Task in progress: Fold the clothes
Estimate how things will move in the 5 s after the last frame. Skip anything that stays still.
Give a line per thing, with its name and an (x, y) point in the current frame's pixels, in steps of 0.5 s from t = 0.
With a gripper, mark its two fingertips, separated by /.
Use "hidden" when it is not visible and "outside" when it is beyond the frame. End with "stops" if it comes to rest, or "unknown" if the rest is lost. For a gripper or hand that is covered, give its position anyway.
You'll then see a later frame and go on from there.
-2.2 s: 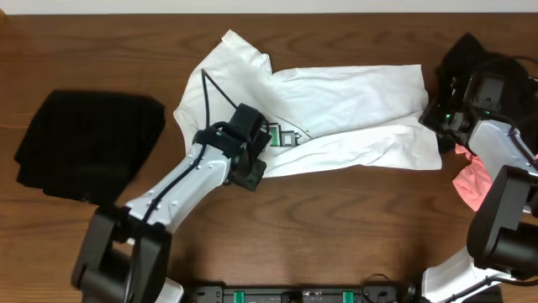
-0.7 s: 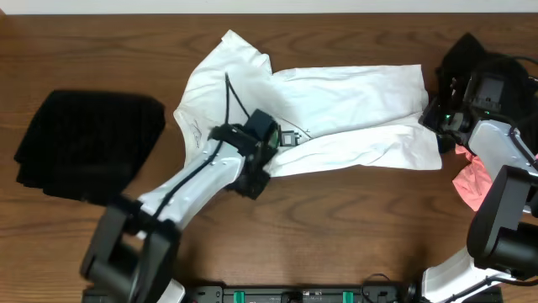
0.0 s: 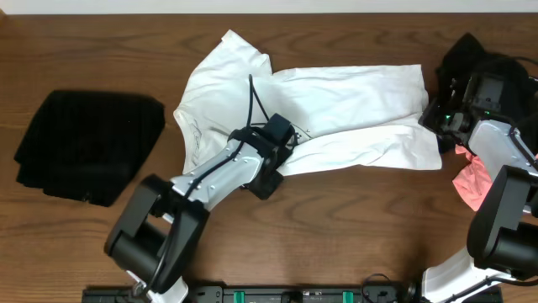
robot's left gripper: (256, 180)/(268, 190) (259, 182)/(262, 185) (249, 188)/(250, 189) (256, 144)/(257, 145) (244, 109)/(245, 110) (219, 126)/(252, 146) (219, 139)/(247, 157) (230, 143)/(237, 149) (223, 121)/(224, 122) (193, 82)/(219, 95) (191, 135)/(231, 141)
robot's right gripper: (426, 116)/(426, 116) (426, 117)/(426, 117) (426, 117)/(426, 117) (426, 117)/(426, 117) (425, 122)/(425, 122) (424, 125)/(424, 125) (424, 126)/(424, 126) (423, 126)/(423, 126) (423, 127)/(423, 127) (423, 128)/(423, 128) (420, 138)/(420, 138)

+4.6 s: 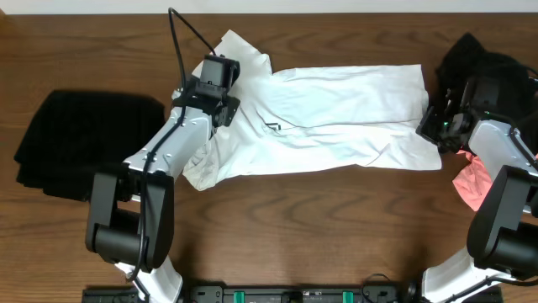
robot's left gripper: (188, 86)/(222, 104) (197, 146)/(235, 147) (206, 167)/(226, 163) (202, 171)/(220, 169) (196, 174)/(214, 173) (195, 174)/(213, 172) (195, 174)/(213, 172) (195, 173)/(213, 172) (196, 176)/(218, 174) (177, 179)/(184, 179) (164, 180)/(183, 178)
robot's right gripper: (423, 129)/(423, 129) (419, 142)/(419, 142) (415, 159)/(415, 159) (402, 160)/(402, 160) (419, 128)/(419, 128) (412, 88)/(427, 94) (407, 134)/(407, 134) (419, 146)/(419, 146) (421, 149)/(421, 149) (422, 150)/(422, 150) (425, 151)/(425, 151)

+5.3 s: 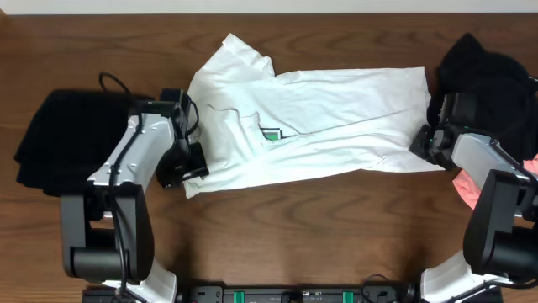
white t-shirt: (301, 121) (301, 121) (307, 123) (313, 125) (313, 125) (309, 123) (303, 120) (297, 117) (294, 120) (301, 134) (302, 136)
robot's left gripper: (181, 184)/(202, 178) (185, 194)/(186, 194) (158, 177)/(162, 176) (169, 181)/(178, 180) (189, 131)/(196, 130) (235, 136)/(241, 138) (215, 118)/(221, 119) (207, 117)/(213, 117) (200, 120)/(207, 119) (181, 131)/(198, 129) (211, 95)/(232, 93)
robot's right gripper: (425, 151)/(425, 151) (425, 151)/(425, 151) (433, 154)/(433, 154) (438, 155)/(446, 160) (429, 138)/(444, 147) (392, 141)/(407, 147) (390, 157)/(403, 160) (378, 153)/(378, 153) (380, 168)/(380, 168) (386, 172)/(395, 174) (376, 139)/(393, 142)

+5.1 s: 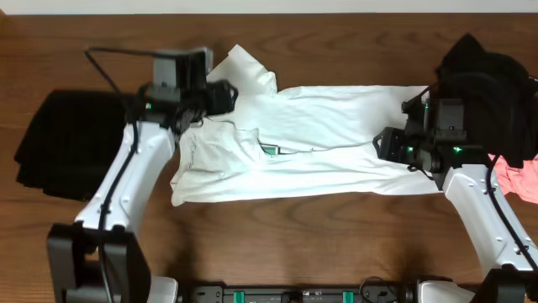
robot's left gripper: (215, 91)/(236, 88) (221, 44)/(241, 38) (217, 58)/(236, 50) (221, 53)/(240, 46) (229, 57)/(247, 50) (236, 61)/(250, 55) (241, 55)/(249, 52) (240, 63)/(250, 58) (238, 69)/(250, 58) (229, 69)/(240, 57) (253, 82)/(267, 69)
robot's right gripper: (375, 141)/(392, 144) (370, 151)/(390, 155) (367, 156)/(392, 161) stops

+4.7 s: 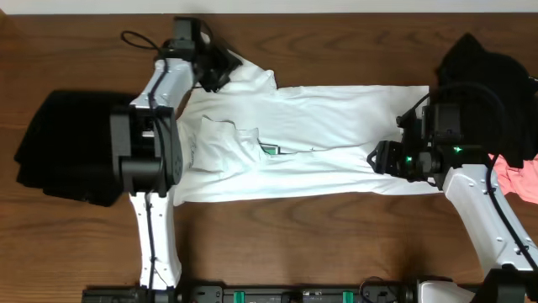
white t-shirt: (302, 136) (303, 137) (303, 137) (303, 137) (303, 137) (304, 140) (306, 142) (308, 145) (312, 148) stops
robot's left gripper: (231, 76)/(242, 62) (249, 82)/(263, 69) (247, 72)/(257, 64) (248, 67)/(258, 58) (250, 65)/(255, 61) (249, 71)/(250, 70) (234, 61)/(234, 60) (254, 116)/(254, 116) (245, 138)/(246, 138) (235, 150)/(236, 150) (224, 164)/(242, 160)
robot's right gripper: (369, 158)/(390, 163) (369, 159)/(390, 164) (370, 159)/(390, 164) (369, 159)/(390, 164) (370, 159)/(390, 163) (372, 156)/(393, 160) (374, 148)/(395, 152) (378, 143)/(401, 147) (379, 143)/(401, 147) (380, 142)/(403, 146) (394, 125)/(415, 132)

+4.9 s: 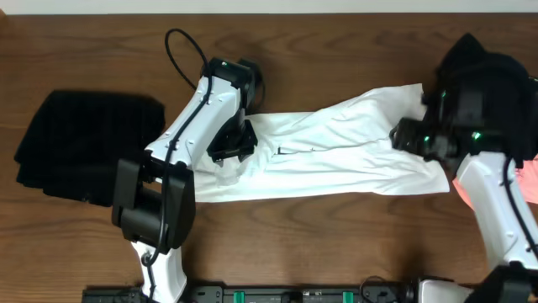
robot's left gripper: (225, 165)/(240, 162) (224, 163)/(244, 158) (224, 164)/(248, 158) (228, 151)/(253, 145) (228, 147)/(255, 141) (230, 141)/(258, 135) (230, 139)/(259, 134) (230, 138)/(260, 134) (228, 135)/(260, 131) (237, 145)/(247, 146) (216, 147)/(217, 147)
robot's right gripper: (391, 134)/(412, 140) (404, 77)/(428, 84) (408, 80)/(429, 84) (408, 81)/(425, 83) (415, 93)/(415, 93) (449, 73)/(449, 73) (459, 104)/(459, 104) (472, 114)/(475, 114) (426, 114)/(437, 116) (401, 125)/(412, 127) (398, 126)/(408, 128)

